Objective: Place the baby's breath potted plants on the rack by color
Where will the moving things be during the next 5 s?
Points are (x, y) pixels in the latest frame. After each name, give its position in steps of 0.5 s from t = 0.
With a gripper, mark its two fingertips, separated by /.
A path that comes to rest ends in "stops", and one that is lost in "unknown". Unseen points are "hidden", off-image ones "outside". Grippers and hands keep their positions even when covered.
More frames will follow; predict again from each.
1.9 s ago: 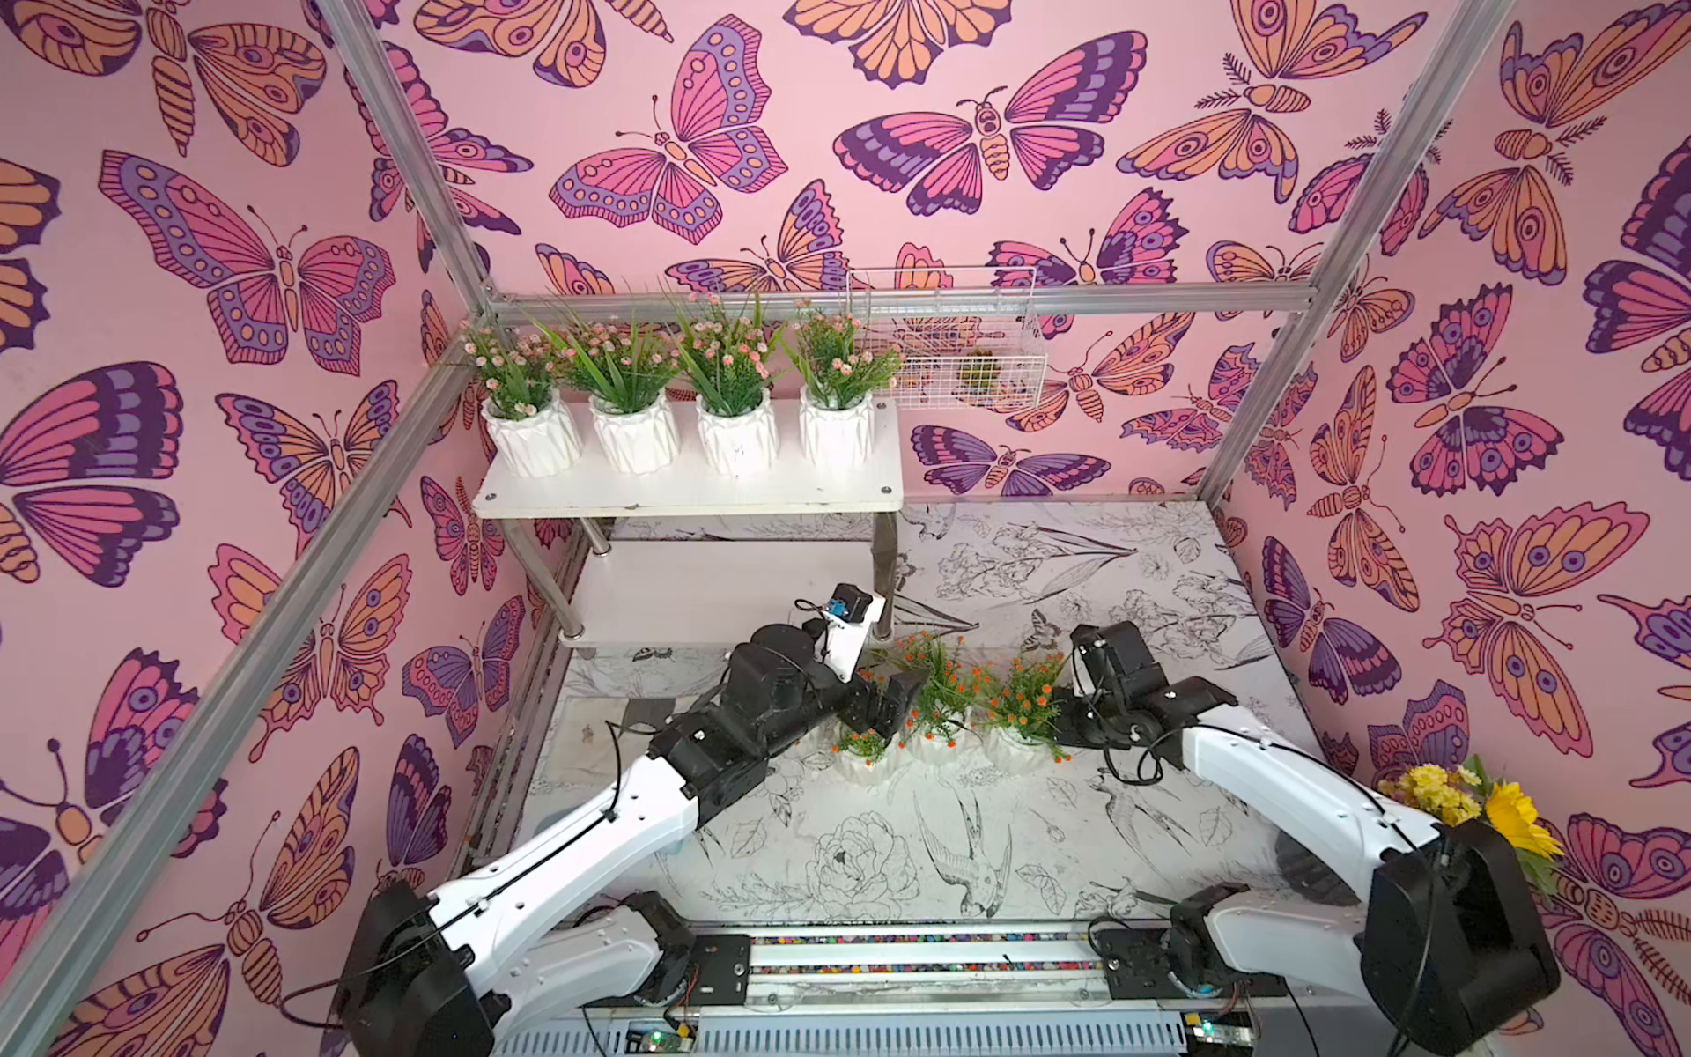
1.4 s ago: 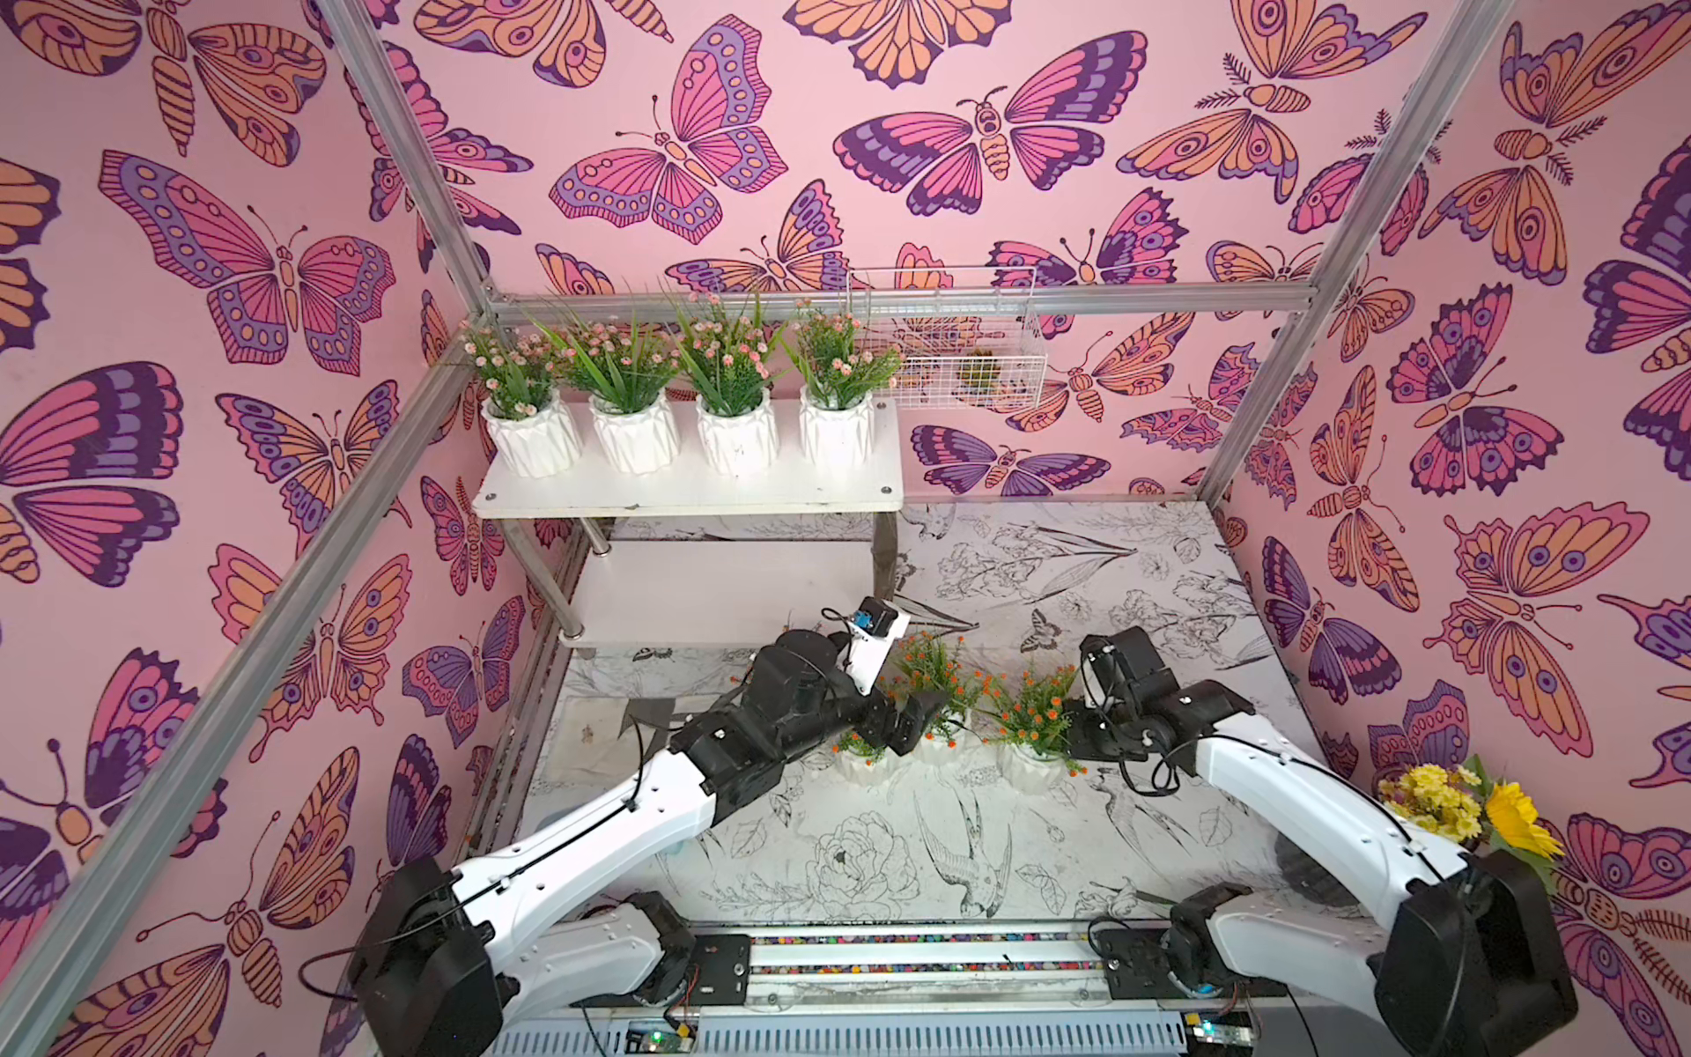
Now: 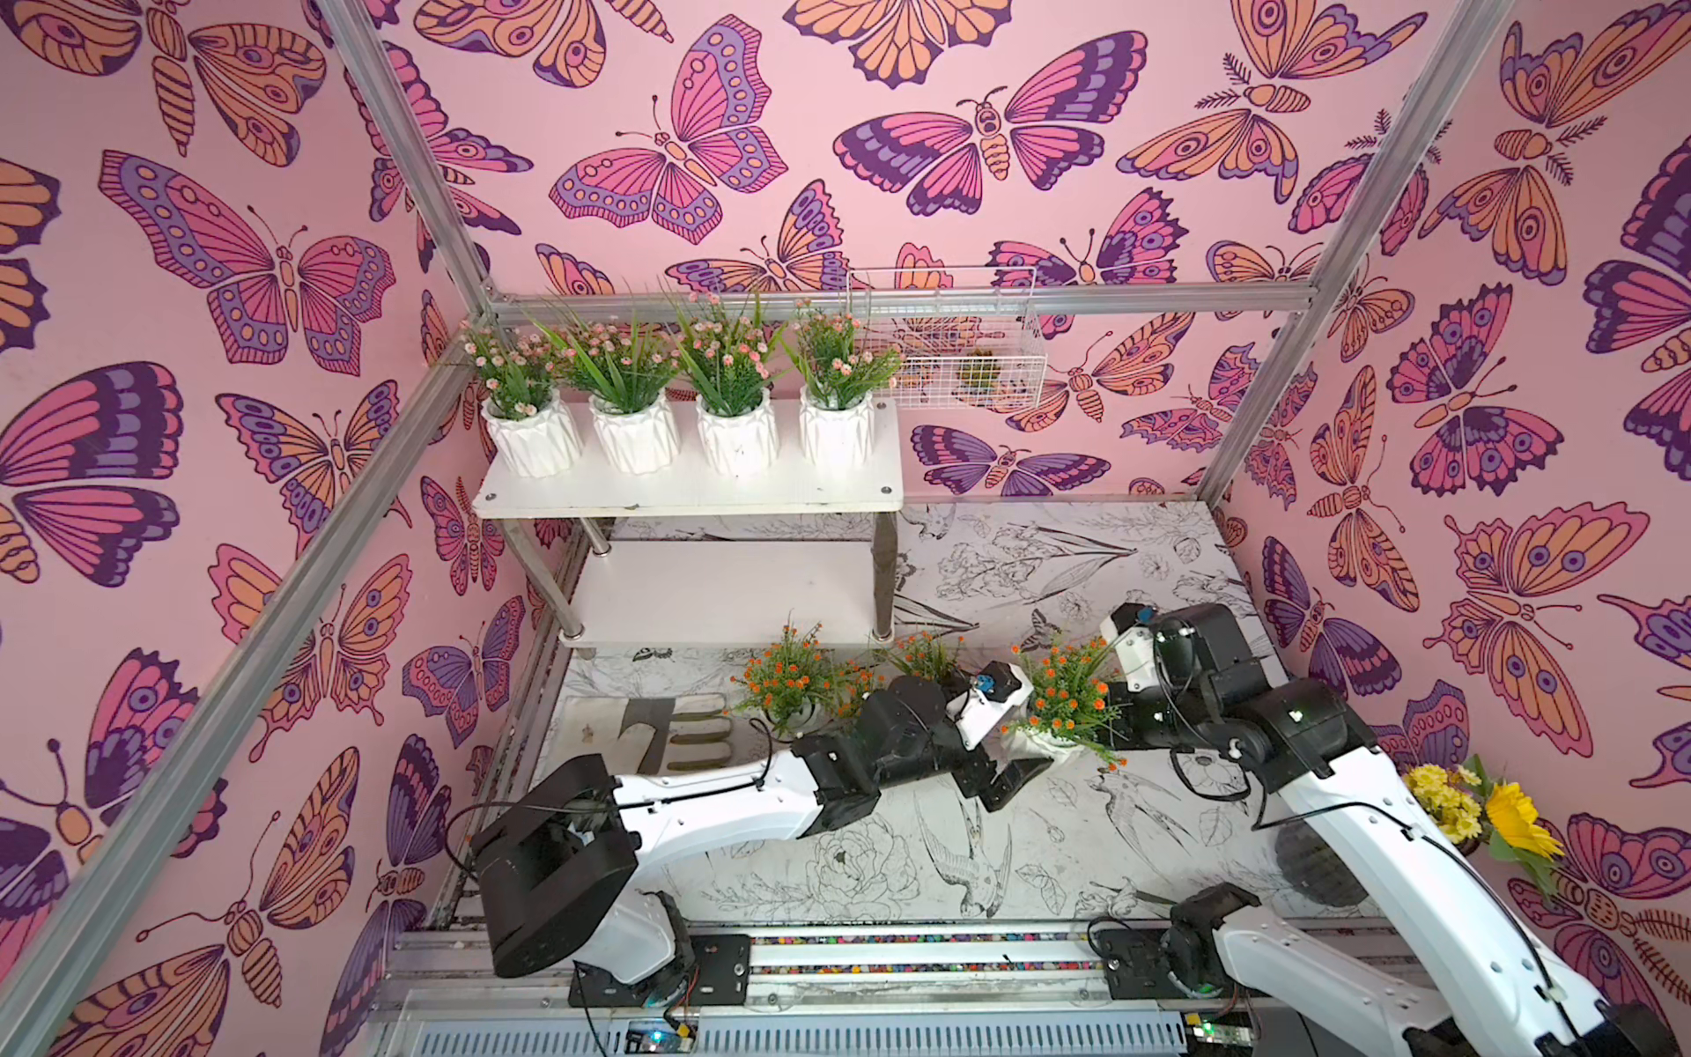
orange-flowered plant in white pot: (1060, 706) (1061, 706) (1062, 706) (1060, 706) (1053, 705) (1036, 703) (944, 638) (846, 580) (715, 588) (656, 586) (633, 576)
robot's left gripper: (1007, 693)/(1051, 763) (1031, 691)/(1074, 761) (1037, 692)/(1080, 761) (1037, 696)/(1077, 758) (1031, 699)/(1071, 762) (1007, 687)/(1051, 750) (937, 646)/(991, 701) (804, 584)/(870, 614) (675, 611)/(743, 609) (625, 624)/(686, 605) (601, 614)/(658, 589)
robot's right gripper: (1077, 713)/(1082, 713) (1075, 714)/(1079, 714) (1071, 715)/(1075, 715) (1067, 715)/(1070, 715) (1062, 709)/(1073, 709) (1089, 695)/(1107, 696) (1103, 697)/(1121, 698) stops

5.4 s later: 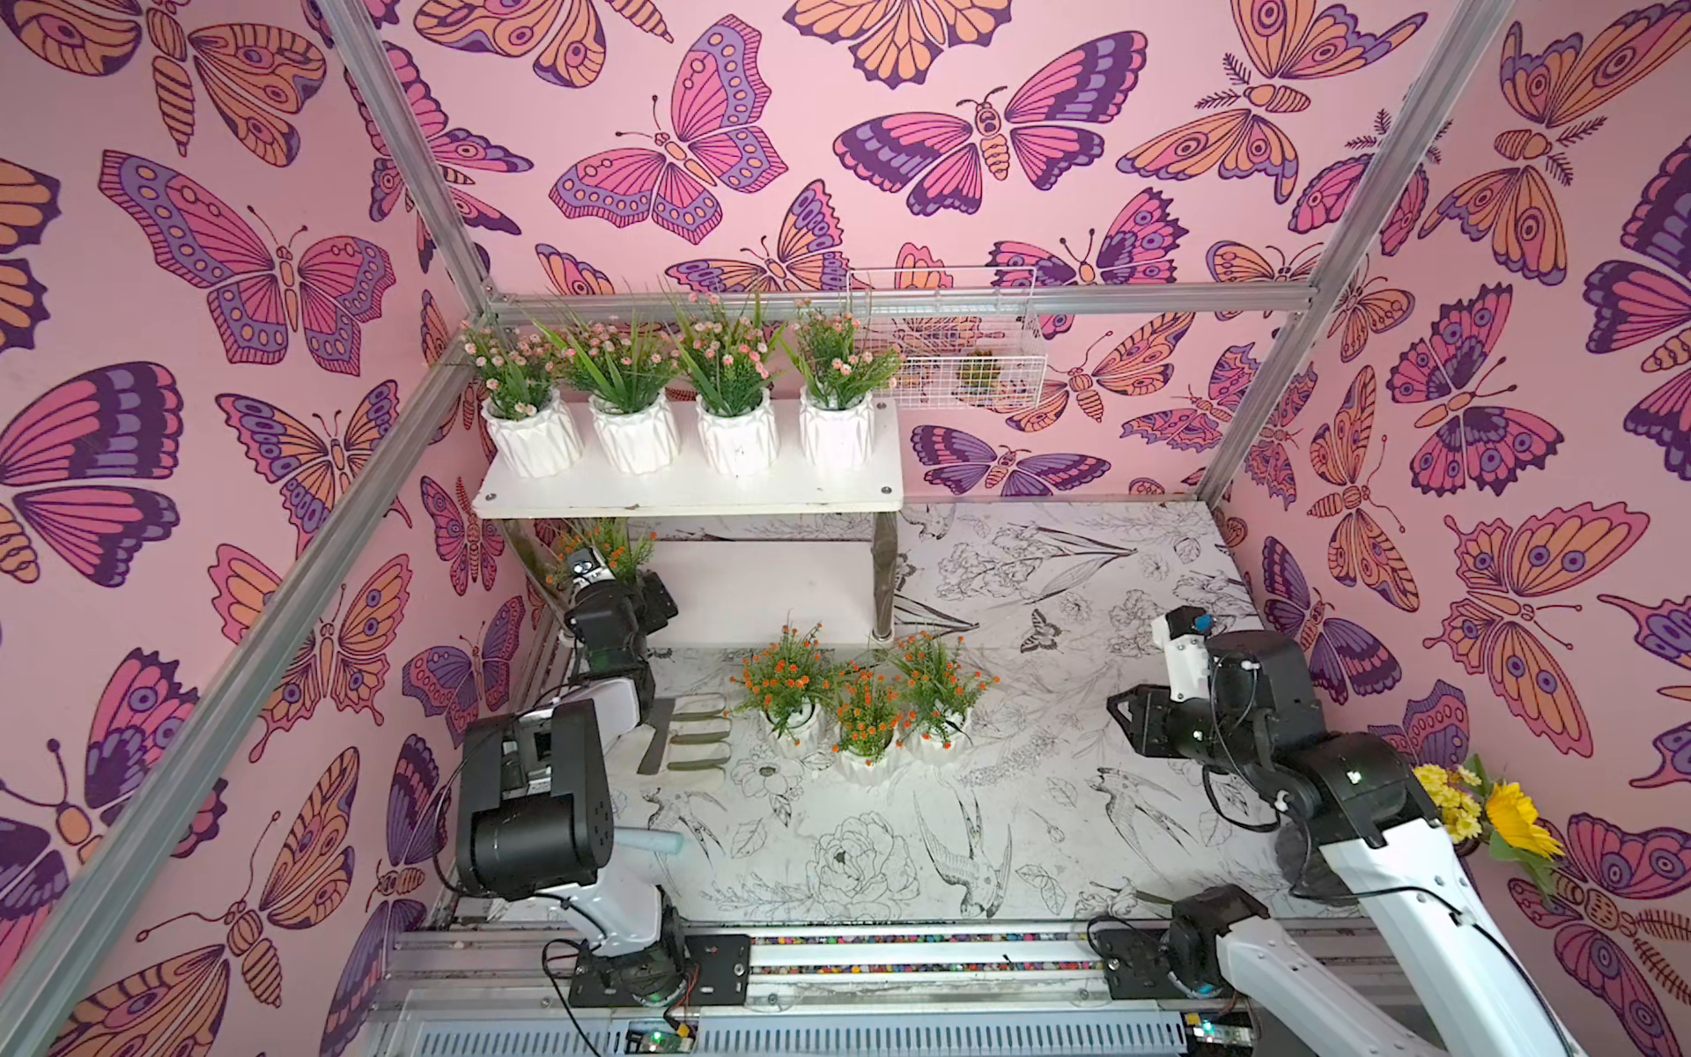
robot's left gripper: (596, 600)/(651, 575) (589, 580)/(645, 557) (589, 576)/(647, 551) (586, 573)/(647, 547) (578, 577)/(641, 549) (585, 599)/(649, 568) (621, 621)/(687, 593) (670, 633)/(737, 614) (733, 643)/(800, 638) (783, 646)/(847, 661) (810, 646)/(871, 678)
robot's right gripper: (1106, 701)/(1124, 703) (1107, 700)/(1126, 702) (1107, 700)/(1125, 702) (1107, 700)/(1124, 701) (1103, 702)/(1120, 703) (1083, 713)/(1100, 714) (1069, 717)/(1085, 720) (1060, 715)/(1075, 718) (1043, 714)/(1058, 717) (1011, 716)/(1025, 718) (979, 699)/(992, 700)

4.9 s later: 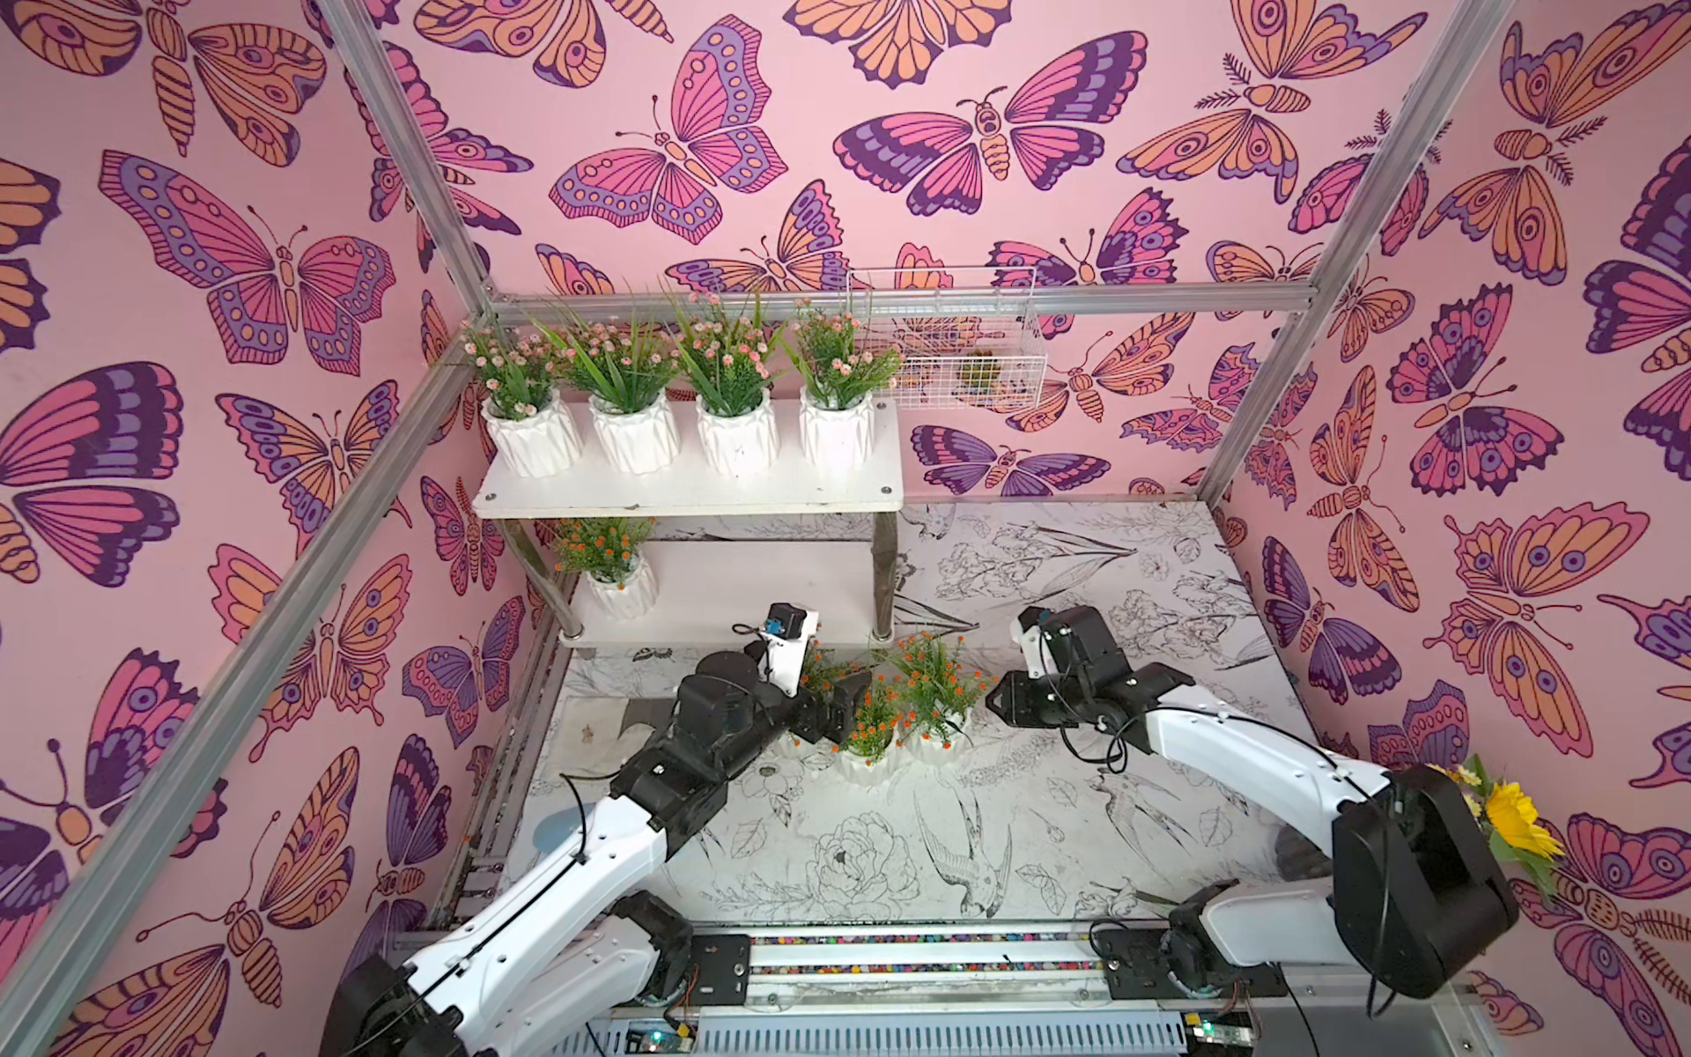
orange-flowered plant in white pot: (938, 698) (938, 698) (938, 698) (936, 698) (934, 690) (954, 690) (996, 689) (1010, 686) (1015, 684) (1018, 685) (1030, 687)
robot's left gripper: (807, 645)/(869, 676) (813, 647)/(874, 681) (812, 647)/(874, 681) (808, 645)/(871, 678) (815, 648)/(876, 681) (844, 655)/(902, 696) (897, 682)/(949, 734) (942, 696)/(991, 750) (967, 687)/(1015, 739) (986, 681)/(1034, 733) (1002, 682)/(1049, 737)
robot's right gripper: (985, 701)/(998, 702) (965, 700)/(978, 700) (957, 696)/(967, 696) (955, 699)/(964, 698) (954, 697)/(959, 697) (983, 695)/(988, 694) (1024, 702)/(1028, 702) (1032, 702)/(1036, 703) stops

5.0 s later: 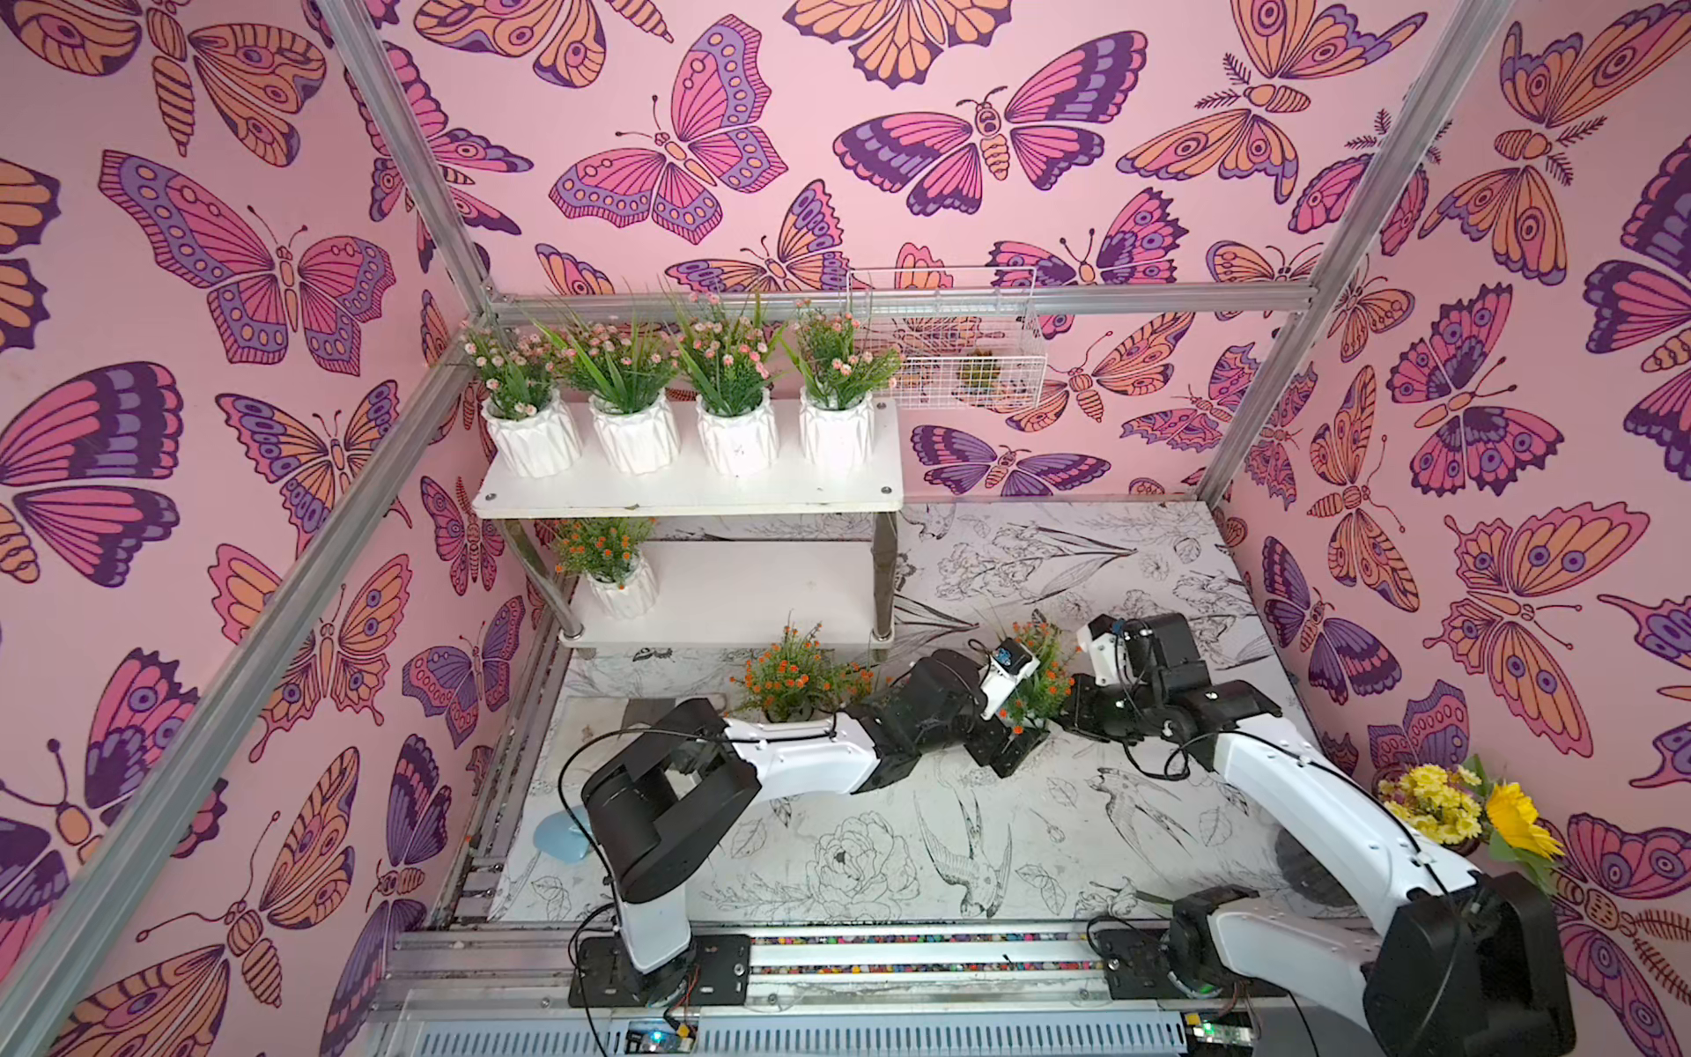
orange-flowered plant in white pot: (1030, 687) (1033, 687) (1033, 684) (1030, 685) (1023, 684) (1012, 665) (991, 628) (894, 570) (763, 558) (694, 568) (683, 565)
robot's left gripper: (1002, 682)/(1049, 737) (1009, 687)/(1055, 742) (1012, 689)/(1054, 740) (1011, 690)/(1053, 740) (1004, 693)/(1047, 743) (1000, 677)/(1045, 729) (979, 641)/(1029, 692) (866, 569)/(927, 604) (734, 579)/(801, 589) (667, 603)/(731, 594) (660, 594)/(720, 582)
robot's right gripper: (1042, 709)/(1046, 710) (1044, 708)/(1048, 710) (1046, 707)/(1050, 708) (1046, 707)/(1050, 708) (1068, 686)/(1079, 691) (1074, 696)/(1086, 701) stops

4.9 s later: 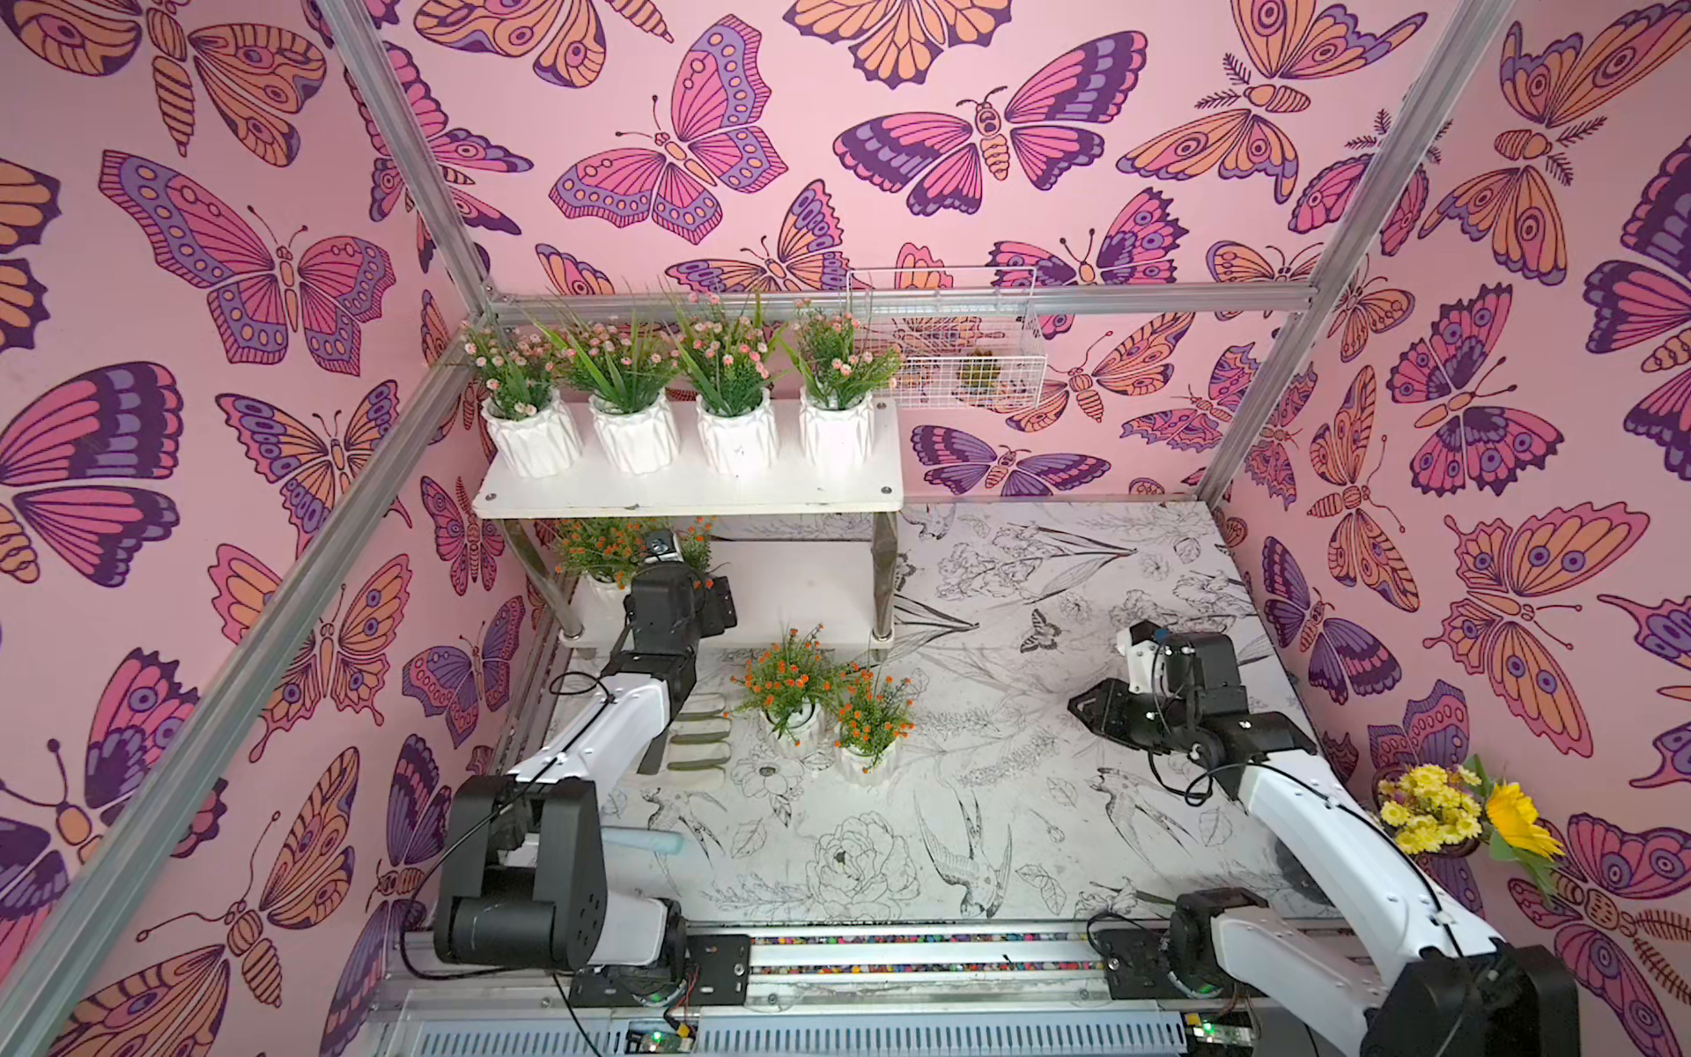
robot's left gripper: (658, 595)/(719, 583) (665, 590)/(724, 578) (665, 579)/(721, 565) (664, 572)/(720, 556) (659, 568)/(721, 550) (649, 565)/(714, 545) (678, 604)/(744, 589) (731, 624)/(798, 620) (756, 636)/(822, 646) (763, 634)/(829, 651) (763, 642)/(829, 660)
robot's right gripper: (1068, 703)/(1080, 708) (1068, 706)/(1080, 711) (1069, 707)/(1080, 711) (1068, 709)/(1080, 714) (1070, 713)/(1082, 718) (1069, 716)/(1080, 720) (1066, 717)/(1077, 721) (1047, 725)/(1058, 729) (1003, 722)/(1014, 723) (939, 708)/(949, 708) (899, 718)/(910, 716)

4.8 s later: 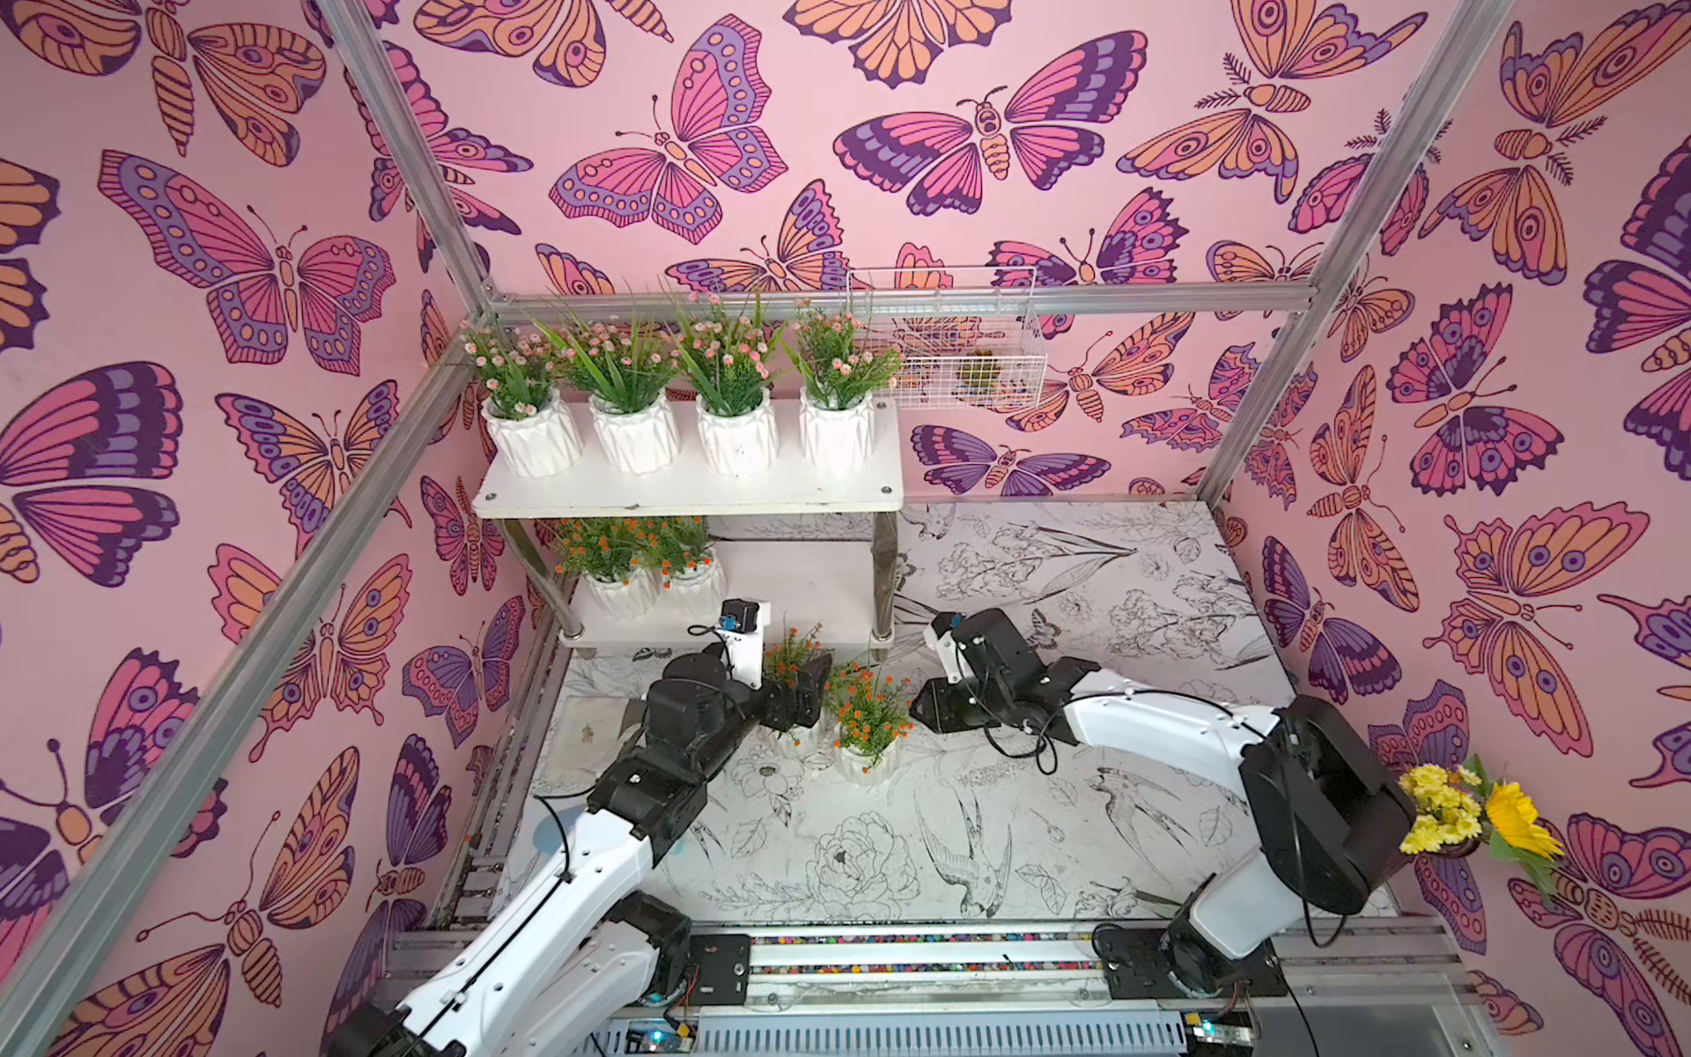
orange-flowered plant in white pot: (867, 724) (865, 724) (864, 724) (864, 724) (864, 724) (861, 724) (857, 720) (876, 714) (943, 705) (1001, 694) (1005, 692)
robot's left gripper: (763, 641)/(829, 658) (763, 643)/(829, 660) (763, 643)/(829, 661) (763, 643)/(829, 661) (763, 643)/(829, 661) (763, 647)/(828, 665) (760, 648)/(826, 667) (761, 648)/(827, 668) (784, 655)/(848, 680) (874, 664)/(930, 708) (953, 680)/(1000, 737)
robot's right gripper: (909, 710)/(920, 709) (894, 717)/(905, 715) (892, 721)/(903, 719) (894, 722)/(905, 719) (891, 723)/(902, 720) (882, 727)/(893, 724) (875, 720)/(885, 717) (889, 713)/(893, 712) (969, 703)/(974, 702) (1033, 688)/(1037, 688) (1027, 689)/(1031, 689)

